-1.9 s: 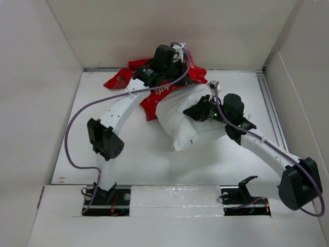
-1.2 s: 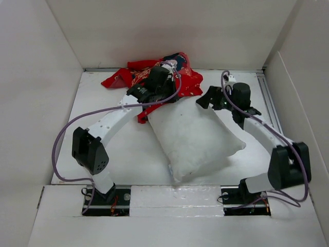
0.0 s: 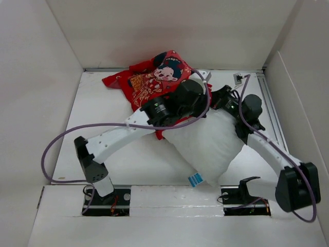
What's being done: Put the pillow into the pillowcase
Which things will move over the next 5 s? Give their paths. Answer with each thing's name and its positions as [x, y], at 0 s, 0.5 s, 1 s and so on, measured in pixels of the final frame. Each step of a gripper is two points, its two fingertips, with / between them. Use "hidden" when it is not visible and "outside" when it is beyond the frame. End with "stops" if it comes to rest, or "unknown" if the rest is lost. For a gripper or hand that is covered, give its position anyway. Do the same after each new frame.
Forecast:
white pillow: [189, 117] [183, 122] [183, 124] [184, 125] [184, 125] [184, 125] [184, 125] [184, 125] [185, 124] [180, 122] [173, 108]
red patterned pillowcase: [157, 90] [161, 90] [165, 91] [167, 93] [169, 94] [169, 94] [169, 94] [169, 93] [170, 93] [167, 91] [146, 86]
robot's left gripper: [208, 109]/[209, 109] [214, 123]/[214, 124] [187, 121]/[188, 121] [173, 112]/[193, 112] [140, 134]/[158, 132] [137, 127]/[153, 123] [138, 132]/[155, 128] [139, 132]/[156, 128] [147, 125]/[149, 125] [145, 116]/[146, 116] [152, 114]/[153, 114]
robot's right gripper: [198, 93]/[198, 93] [196, 101]/[196, 101] [204, 102]/[213, 111] [199, 117]/[214, 120] [175, 146]/[192, 141] [170, 139]/[189, 134] [171, 136]/[189, 131] [170, 136]/[188, 130] [171, 139]/[188, 132] [158, 132]/[166, 129] [177, 92]/[177, 92]

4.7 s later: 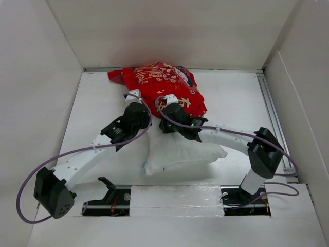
white pillow: [175, 120] [171, 103] [163, 107] [157, 109] [147, 115] [138, 125] [129, 132] [125, 135] [126, 135] stops
red patterned pillowcase: [163, 90] [136, 86] [122, 91] [120, 96] [112, 103] [107, 113] [100, 120] [97, 122] [96, 122] [96, 122] [99, 121]
robot's left gripper: [148, 117]/[149, 117] [153, 112]/[154, 112] [157, 104]/[158, 104] [158, 102]/[159, 102] [163, 111]/[163, 112] [158, 129]/[159, 129] [139, 136]/[140, 135] [138, 147]/[139, 146] stops
robot's right gripper: [162, 124]/[162, 124] [174, 87]/[174, 87] [165, 90]/[165, 90] [180, 81]/[180, 81] [150, 104]/[151, 104] [170, 113]/[178, 114] [160, 123]/[171, 124] [156, 129]/[164, 125] [155, 120]/[167, 115] [163, 110]/[171, 105] [150, 117]/[150, 116]

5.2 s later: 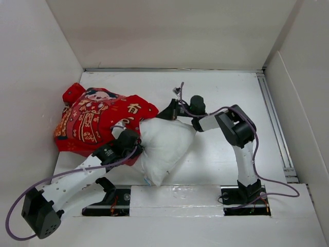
white pillow: [129, 134] [176, 111] [175, 117] [174, 117] [161, 118] [156, 119] stops
red patterned pillowcase: [101, 121] [150, 85] [163, 86] [163, 87] [160, 89] [159, 90] stops
robot's left gripper: [140, 148]/[141, 148] [153, 123]/[154, 122] [136, 131]/[137, 130] [136, 127]/[137, 126] [135, 122]/[136, 121] [124, 115]/[125, 114] [125, 115]/[126, 115] [126, 115]/[127, 114] [124, 117]/[127, 115] [113, 125]/[123, 117] [117, 118]/[118, 117]
robot's right gripper: [157, 117]/[157, 117] [195, 100]/[195, 100] [193, 117]/[205, 121] [210, 118]/[224, 125] [180, 129]/[194, 131] [185, 126]/[200, 128] [184, 128]/[199, 130] [182, 119]/[198, 118] [187, 111]/[187, 111] [190, 108]/[191, 108] [193, 109]/[193, 109]

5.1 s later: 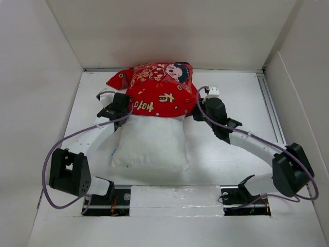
white pillow: [155, 118] [160, 74] [157, 51] [159, 30] [165, 46] [167, 53] [166, 39] [166, 55] [169, 31] [175, 29] [180, 33]
red patterned pillowcase: [158, 89] [154, 76] [155, 75] [160, 59] [158, 72] [162, 76] [160, 66] [172, 76] [164, 56] [168, 59] [169, 73]
robot's left gripper: [118, 117]/[119, 116] [125, 41]/[126, 40] [114, 34]/[114, 33] [106, 9]/[105, 8] [114, 15]/[113, 14] [113, 18]/[113, 17] [105, 15]/[105, 14] [132, 33]/[132, 31] [99, 0]/outside outside outside
robot's right gripper: [192, 109]/[193, 109] [194, 70]/[195, 70] [205, 42]/[205, 42] [217, 20]/[217, 21] [201, 36]/[201, 36] [216, 27]/[216, 28] [216, 19]/[216, 20] [204, 33]/[204, 33] [228, 17]/[228, 17] outside outside

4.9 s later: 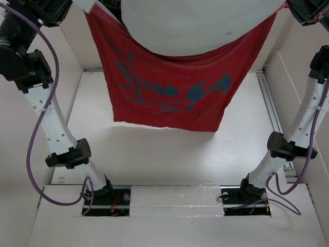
white pillow: [182, 31] [170, 40] [164, 46] [168, 45] [173, 44] [177, 44] [175, 49] [174, 46] [173, 37] [171, 31] [161, 47]
red patterned pillowcase: [172, 72] [158, 79] [153, 83] [161, 82] [169, 80] [173, 75] [184, 76] [180, 77] [173, 71] [166, 67] [162, 78]
robot's left gripper: outside [87, 0]/outside [94, 11]/[93, 10] [86, 4]/[85, 3] [129, 13]/[129, 12] outside [136, 23]/[135, 22] [125, 9]/[125, 7] [115, 7]/[114, 6] outside [120, 11]/[119, 10]
robot's right gripper: outside [238, 17]/[237, 17] [223, 17]/[223, 17] [186, 30]/[186, 30] [251, 7]/[251, 8] [228, 11]/[228, 11] [203, 29]/[203, 29] [243, 16]/[243, 16] [228, 24]/[228, 24] outside [201, 23]/[201, 23]

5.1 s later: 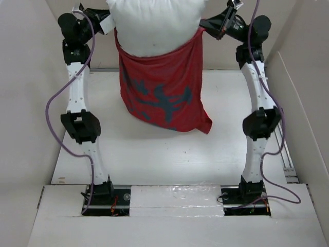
white pillow: [159, 49] [168, 28] [158, 33] [162, 31] [158, 43] [147, 76] [152, 101] [162, 112] [163, 111] [163, 110] [159, 107]
red patterned pillowcase: [162, 80] [167, 62] [151, 63] [159, 67] [160, 69] [138, 91] [133, 99] [134, 101] [133, 102] [133, 103] [132, 100]
robot's left gripper: [119, 10]/[119, 9] outside outside outside outside [111, 35]/[111, 35] [134, 104]/[134, 104] [162, 134]/[163, 133] [164, 121]/[184, 118] [167, 115]/[181, 115] [178, 106]/[179, 106]
robot's right gripper: [200, 21]/[200, 22] outside [213, 15]/[213, 15] outside [205, 29]/[205, 29] [191, 70]/[191, 70] [189, 90]/[189, 90] [207, 90]/[219, 98] [209, 128]/[216, 134] [198, 123]/[203, 126] [182, 127]/[183, 129]

